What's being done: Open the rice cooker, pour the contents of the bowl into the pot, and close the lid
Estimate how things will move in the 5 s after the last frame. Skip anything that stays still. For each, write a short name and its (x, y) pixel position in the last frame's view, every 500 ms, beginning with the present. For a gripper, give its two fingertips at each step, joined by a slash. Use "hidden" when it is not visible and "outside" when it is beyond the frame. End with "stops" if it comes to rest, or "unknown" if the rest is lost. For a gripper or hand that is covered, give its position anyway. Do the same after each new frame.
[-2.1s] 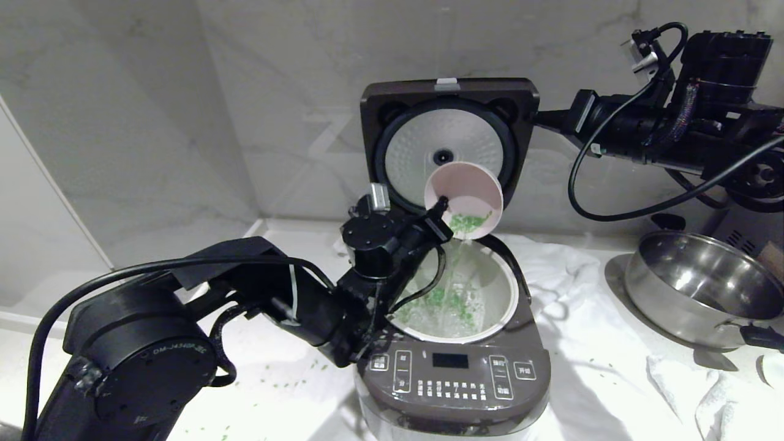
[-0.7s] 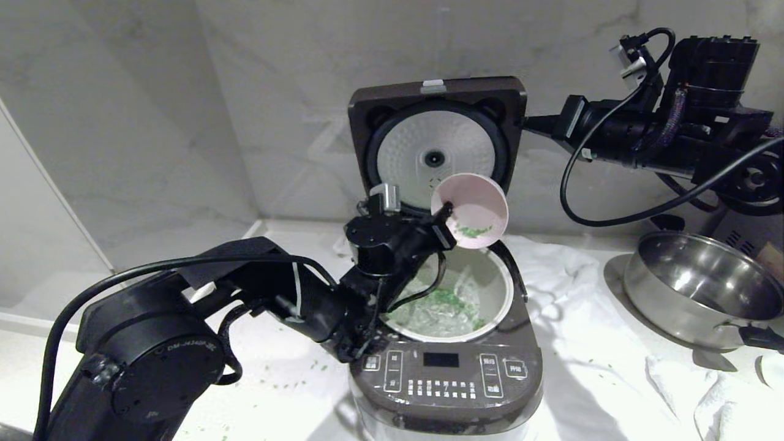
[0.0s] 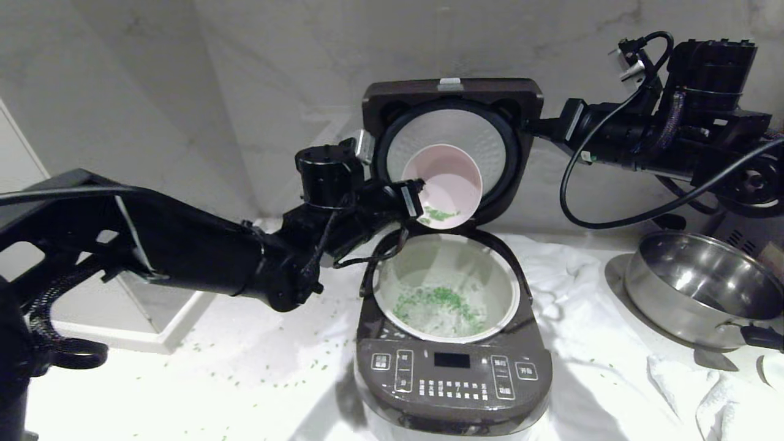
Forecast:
pink bowl: (442, 186) (408, 224) (323, 253) (280, 277) (259, 299) (252, 320) (245, 329) (235, 336) (219, 359) (208, 373) (210, 374)
robot's left gripper: (424, 181)/(428, 180) (390, 219)/(393, 218) (300, 253)/(304, 253) (259, 281)/(263, 280) (241, 303)/(245, 303) (232, 328)/(236, 327) (228, 333)/(232, 332) (218, 340)/(222, 339) (204, 364)/(208, 363) (184, 377)/(206, 370) (178, 346)/(222, 332)
robot's right gripper: (530, 130)/(531, 130) (531, 132)/(532, 133) (533, 142)/(533, 142) (535, 150)/(535, 150) (537, 164)/(537, 165) (542, 164)/(543, 164) (559, 166)/(559, 166) (607, 169)/(607, 169) (687, 224)/(687, 224) (706, 239)/(706, 239) (709, 246)/(709, 246)

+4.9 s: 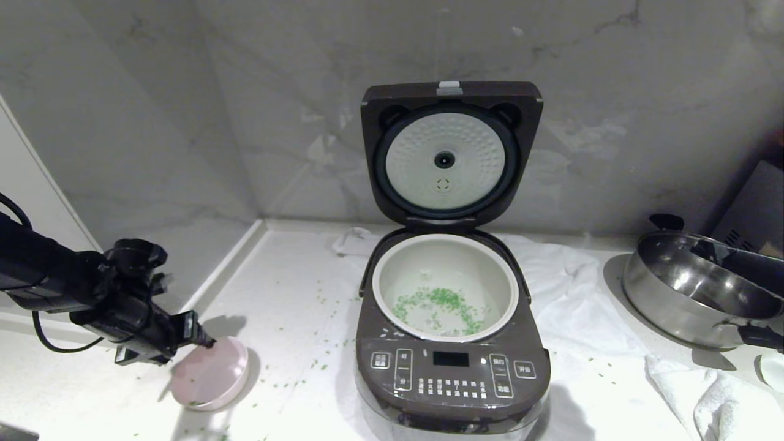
robot's left gripper: (179, 357)/(219, 344) (201, 308)/(250, 294) (254, 254)/(308, 241) (291, 203)/(309, 197) (327, 79)/(330, 77) (328, 162)/(331, 161) (268, 193)/(271, 192) (109, 249)/(112, 249) outside outside outside
robot's right gripper: (708, 244)/(708, 245) (711, 251)/(711, 251) (735, 281)/(735, 281) (752, 265)/(752, 265) (779, 92)/(779, 93) outside (725, 49)/(725, 50) (641, 83)/(641, 84) (597, 89)/(597, 90) (569, 98)/(569, 99) (563, 106)/(563, 107)

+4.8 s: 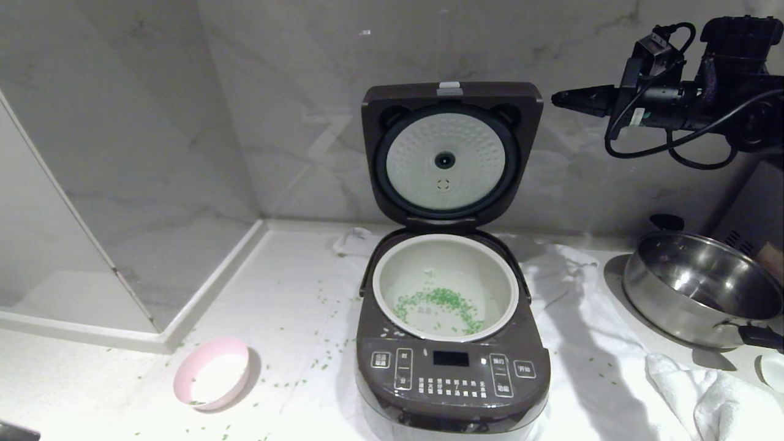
robot's right gripper: (563, 104)/(563, 105) (564, 105)/(564, 106) (564, 98)/(563, 99) (560, 103)/(560, 104) (546, 116)/(546, 116) (525, 133)/(525, 134) (534, 145)/(534, 145) (553, 157)/(553, 158) (614, 73)/(614, 74) (571, 80)/(571, 81) (514, 100)/(514, 101)

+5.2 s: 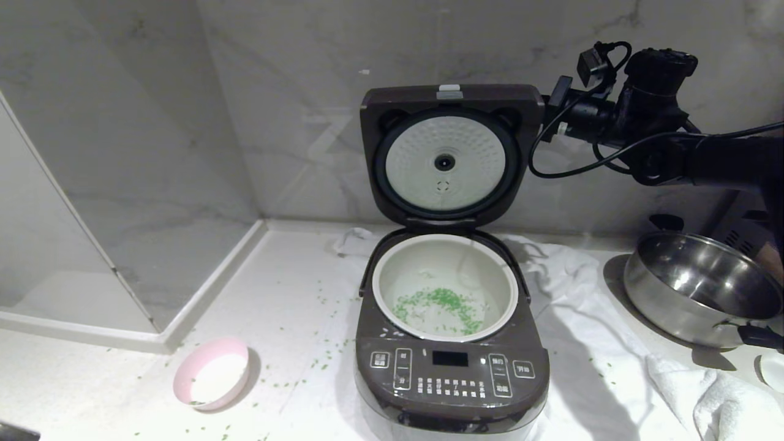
rice cooker lid: (450, 156) (450, 158) (451, 175) (453, 211) (453, 249) (453, 264) (453, 269) (454, 271) (453, 281) stops
robot's left gripper: outside outside outside outside outside (105, 126)/(110, 125) (349, 194)/(353, 194) (375, 272)/(378, 273) (382, 304)/(385, 305) (399, 314)/(402, 315) (407, 327)/(410, 328)
robot's right gripper: (508, 106)/(508, 106) (505, 124)/(505, 124) (506, 154)/(506, 154) (506, 187)/(506, 188) (504, 224)/(504, 225) (499, 244)/(499, 244) (502, 251)/(502, 252) (503, 255)/(503, 255) (509, 276)/(510, 276) (523, 298)/(523, 299) (534, 304)/(534, 304)

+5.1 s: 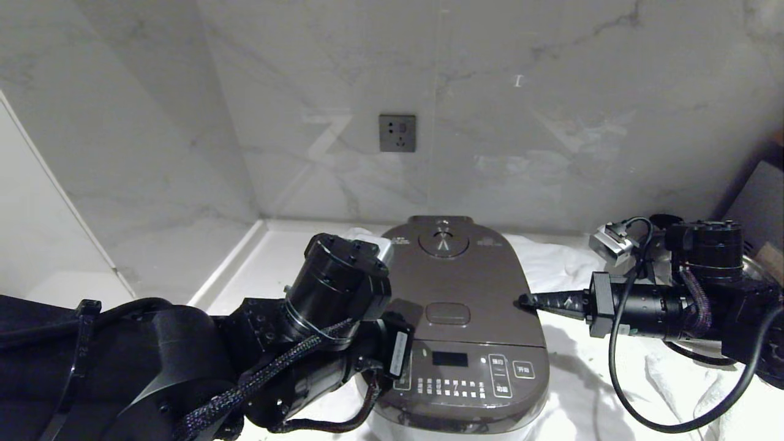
robot's left gripper: (407, 330)/(410, 331) (406, 320)/(410, 322) (380, 271)/(384, 272) (286, 259)/(289, 260) (34, 288)/(39, 288) outside outside outside outside stops
robot's right gripper: (533, 305)/(534, 305) (533, 296)/(533, 297) (539, 285)/(539, 285) (551, 268)/(551, 269) (570, 249)/(571, 250) (593, 242)/(593, 242) (608, 242)/(608, 242) (607, 298)/(608, 298) (586, 340)/(587, 340) (571, 349)/(572, 349) (539, 362)/(540, 362)

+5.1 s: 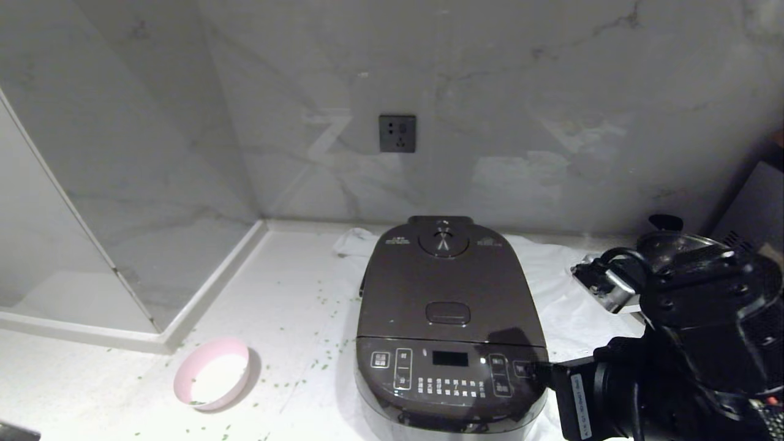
robot's right gripper: (536, 369)/(538, 369) (523, 372)/(524, 372) (523, 371)/(524, 371) (525, 370)/(527, 370) (532, 365)/(533, 365) (530, 372)/(531, 372) (534, 368)/(535, 367) (579, 312)/(581, 312) (685, 249)/(687, 249) outside outside

